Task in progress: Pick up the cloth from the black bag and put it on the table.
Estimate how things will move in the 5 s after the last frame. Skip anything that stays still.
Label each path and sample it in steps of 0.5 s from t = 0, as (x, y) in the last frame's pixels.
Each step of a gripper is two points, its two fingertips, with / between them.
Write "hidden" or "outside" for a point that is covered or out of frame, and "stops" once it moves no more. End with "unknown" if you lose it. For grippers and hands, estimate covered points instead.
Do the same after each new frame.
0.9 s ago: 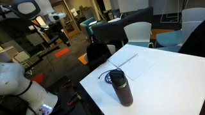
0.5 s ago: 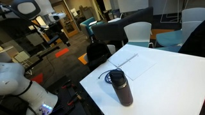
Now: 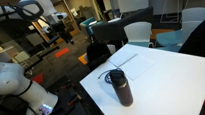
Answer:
gripper: (74, 44)/(69, 43) (88, 44)/(81, 46) (91, 45)/(84, 47) (99, 48)/(92, 49) (102, 52)/(96, 53) (104, 54)/(98, 55) (105, 55)/(99, 56) (106, 55)/(100, 57) (106, 57)/(102, 58) (105, 57)/(104, 57) (103, 52)/(102, 52)

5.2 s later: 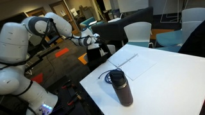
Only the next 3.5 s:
white cloth: (103, 57) (101, 52) (99, 46) (108, 32) (124, 31) (142, 46) (150, 79) (157, 95)
gripper: (101, 49)/(100, 50) (96, 43)/(96, 43) (94, 31)/(94, 31) (98, 13)/(98, 13) (112, 4)/(112, 5) (130, 15)/(129, 15) (137, 27)/(136, 26) (128, 24)/(124, 23)

